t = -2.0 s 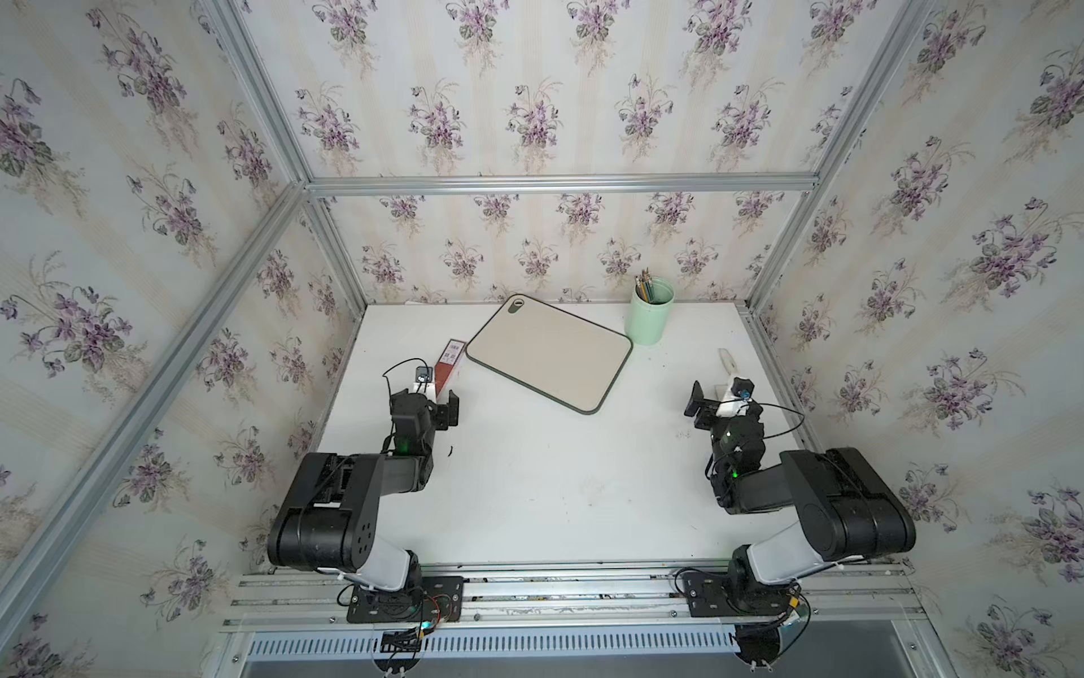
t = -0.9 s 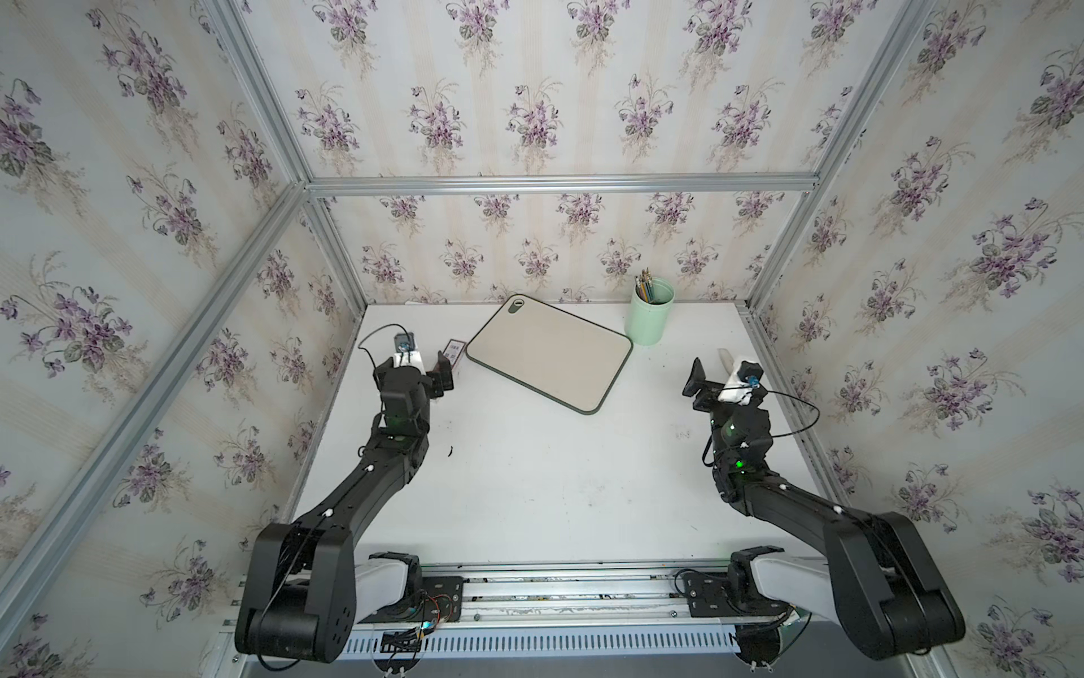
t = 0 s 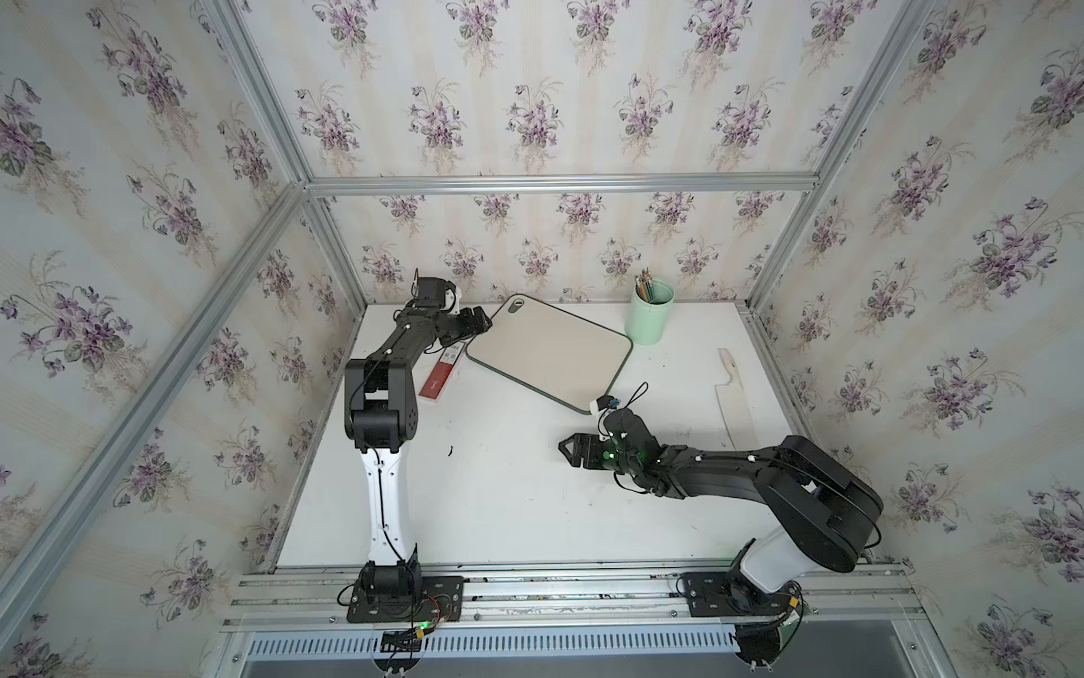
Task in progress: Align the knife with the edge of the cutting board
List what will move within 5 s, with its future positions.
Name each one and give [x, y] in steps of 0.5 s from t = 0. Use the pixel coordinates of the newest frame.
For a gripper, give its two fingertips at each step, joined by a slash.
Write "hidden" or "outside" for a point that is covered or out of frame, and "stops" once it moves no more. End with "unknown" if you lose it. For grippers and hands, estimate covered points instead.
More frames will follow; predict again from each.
beige cutting board with green rim: [550, 353] [550, 353] [562, 354] [574, 354] [577, 354] [602, 352] [603, 360] [582, 383] [567, 386] [547, 397] [545, 400]
flat red and white box: [442, 370] [442, 370] [498, 373] [532, 387] [539, 390] [540, 391] [538, 407] [531, 445] [530, 453] stops
mint green pencil cup: [649, 310] [649, 310] [652, 308] [655, 306] [655, 305] [664, 293] [663, 285] stops
robot's left gripper: [463, 333]/[489, 322] [427, 361]/[459, 349] [484, 377]/[513, 367] [496, 354]/[528, 348] [489, 344]/[519, 338] [523, 358]/[552, 359] [527, 383]/[557, 386] [505, 432]/[538, 433] [499, 414]/[531, 412] [498, 444]/[529, 442] [458, 421]/[494, 412]
robot's right gripper: [560, 444]/[586, 446] [561, 438]/[591, 440] [597, 399]/[625, 410] [618, 390]/[643, 404] [615, 387]/[640, 402] [643, 370]/[668, 388] [653, 356]/[675, 374] [637, 377]/[658, 392] [625, 386]/[646, 400] [610, 421]/[633, 433] [609, 408]/[637, 421]

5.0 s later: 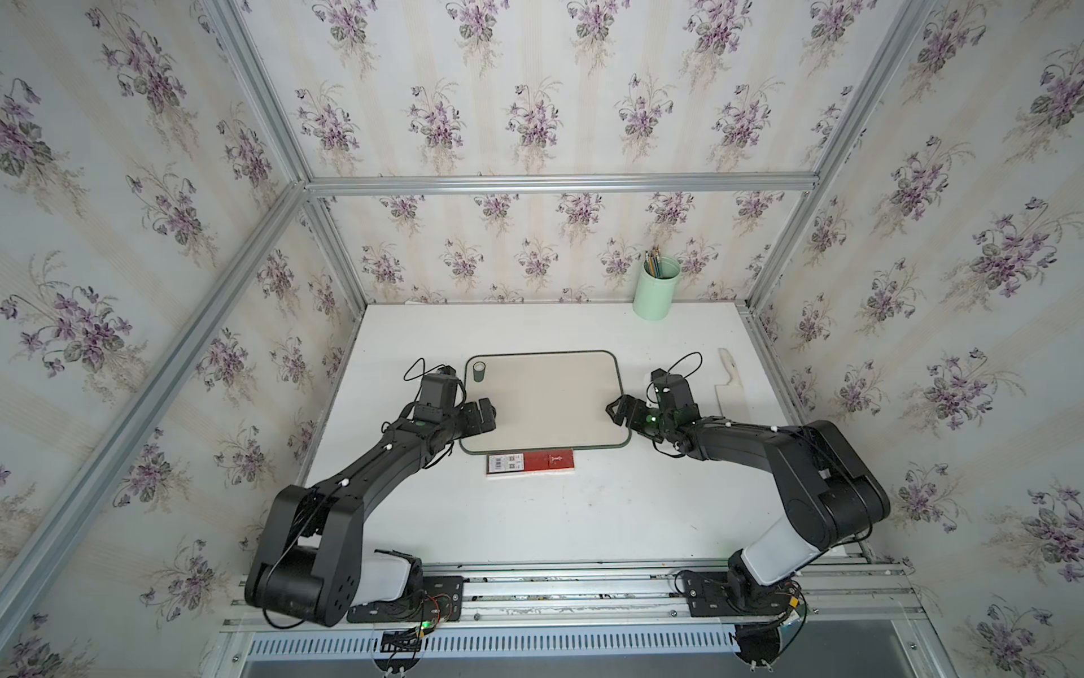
beige cutting board with green rim: [545, 400] [548, 406] [555, 423] stops
cream knife: [735, 405] [735, 405] [735, 405] [735, 405] [735, 405] [735, 405] [735, 405] [735, 405] [729, 401] [713, 391] [711, 397]
flat red and white box: [530, 461] [531, 468] [533, 490] stops
robot's left gripper: [458, 421]/[494, 412] [468, 424]/[502, 416] [470, 452]/[507, 449] [472, 441]/[510, 437] [473, 437]/[510, 433] [471, 442]/[509, 437] [439, 443]/[481, 435] stops
robot's right gripper: [609, 408]/[637, 421] [604, 406]/[631, 418] [612, 431]/[641, 440] [612, 433]/[641, 443] [611, 427]/[641, 437] [615, 413]/[650, 426] [686, 364]/[718, 387] [717, 330]/[745, 355] [722, 357]/[749, 374] [740, 369]/[748, 377] [739, 369]/[762, 391]

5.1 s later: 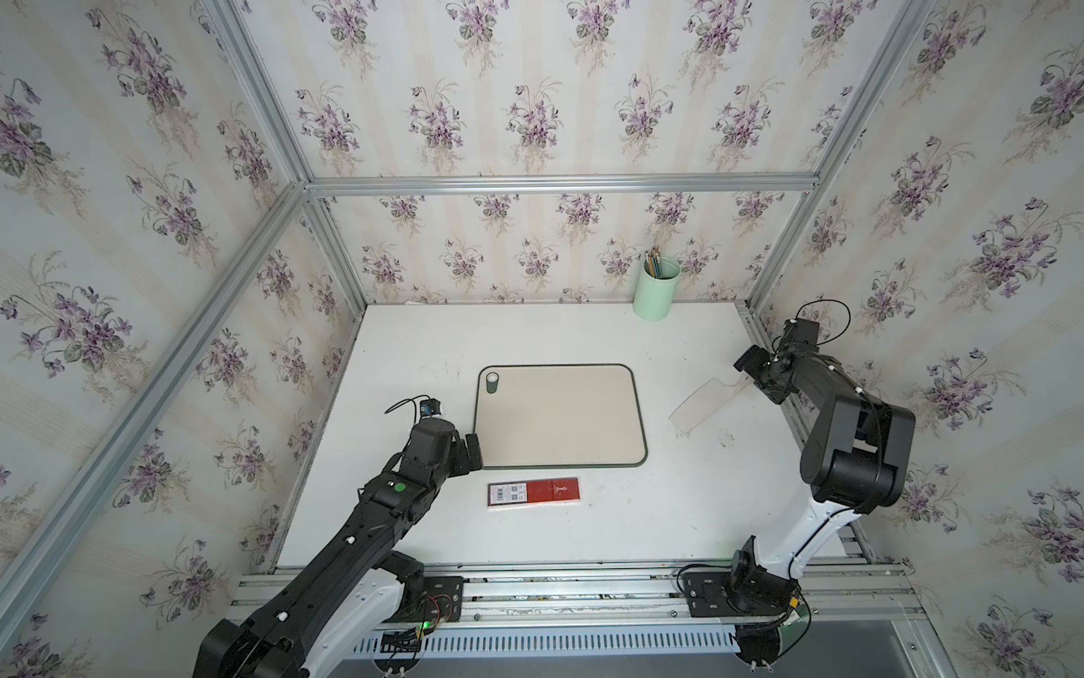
cream knife: [711, 398] [711, 398] [711, 398] [711, 398] [705, 394] [691, 388] [683, 383] [691, 375] [695, 393] [681, 407] [677, 408]
robot's right gripper: [738, 364]/[764, 387] [707, 367]/[740, 353] [739, 402]/[760, 372] [749, 410]/[761, 379] [732, 401]/[743, 374] [700, 398]/[714, 376] [692, 397]/[703, 385] [700, 383]/[713, 382] [690, 409]/[712, 418] [677, 430]/[701, 438] [664, 417]/[704, 429]

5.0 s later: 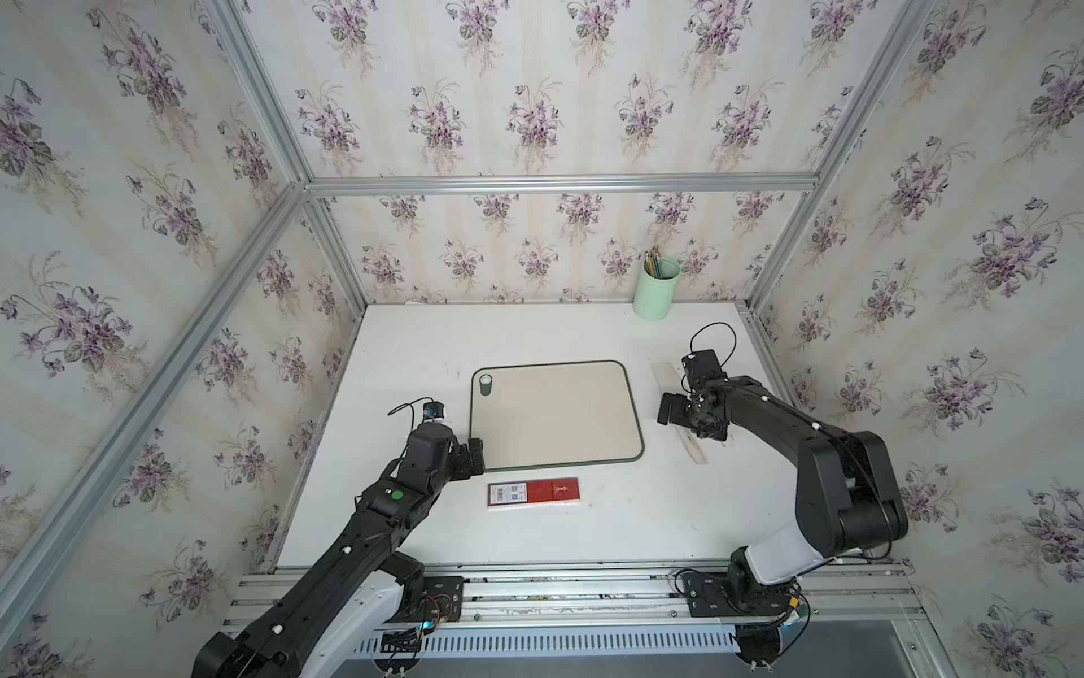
cream knife: [677, 408] [676, 408] [674, 408] [671, 408] [671, 408] [669, 408] [669, 408] [669, 408] [669, 408] [669, 408] [657, 418]
robot's left gripper: [438, 448]/[480, 443] [437, 447]/[479, 441] [437, 446]/[479, 440] [436, 445]/[479, 440] [436, 446]/[479, 441] [441, 433]/[480, 424] [452, 424]/[490, 415] [465, 409]/[500, 401] [473, 395]/[507, 387] [477, 394]/[509, 387] [448, 410]/[485, 400]
robot's right gripper: [664, 417]/[704, 429] [670, 405]/[705, 419] [665, 431]/[690, 440] [666, 430]/[678, 434] [663, 432]/[677, 437] [667, 430]/[675, 433] [661, 429]/[670, 433] [662, 427]/[670, 430] [662, 427]/[670, 431] [664, 427]/[673, 430] [646, 439]/[655, 441]

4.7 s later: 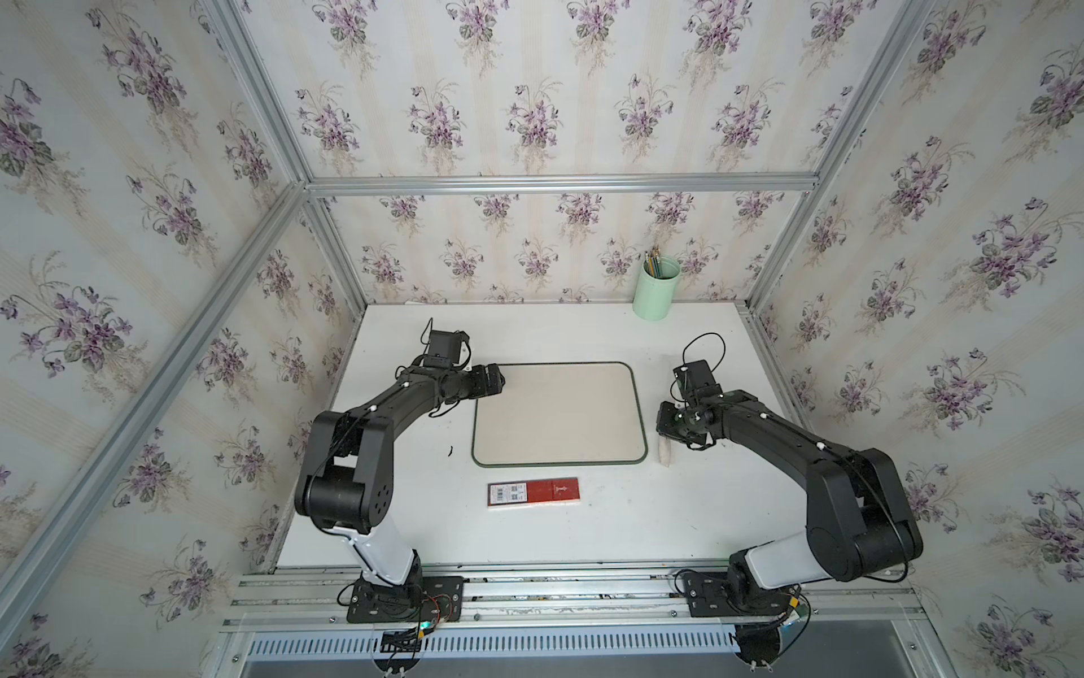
cream knife: [666, 408] [649, 427] [635, 442] [630, 446] stops
robot's left gripper: [469, 389]/[502, 381] [432, 426]/[471, 415] [424, 438]/[464, 427] stops
robot's right gripper: [659, 427]/[668, 429] [636, 448]/[645, 449] [623, 462]/[633, 462] [620, 468]/[630, 468] stops

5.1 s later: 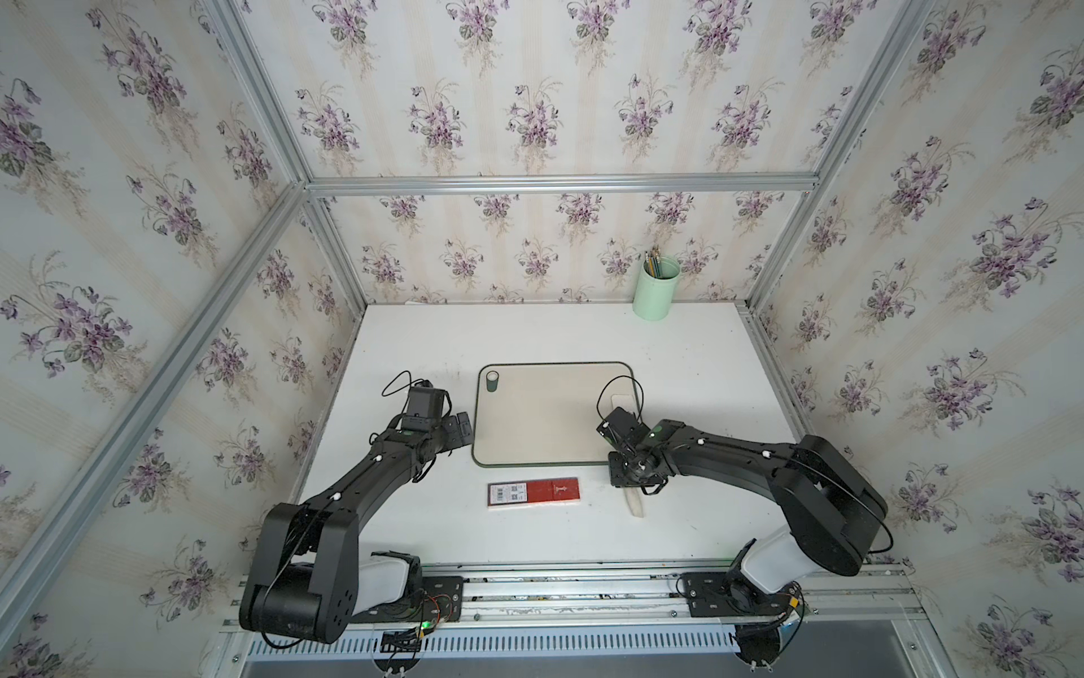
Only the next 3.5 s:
robot's left gripper: [426, 438]/[466, 427] [427, 438]/[466, 427] [427, 438]/[466, 427] [427, 438]/[466, 427] [427, 438]/[466, 426] [411, 421]/[454, 411] [404, 421]/[446, 420] [408, 383]/[449, 385]
robot's right gripper: [618, 475]/[633, 475] [620, 475]/[632, 475] [620, 475]/[631, 475] [615, 474]/[637, 475] [611, 459]/[646, 461] [652, 394]/[699, 393] [708, 407]/[754, 421] [711, 379]/[755, 391]

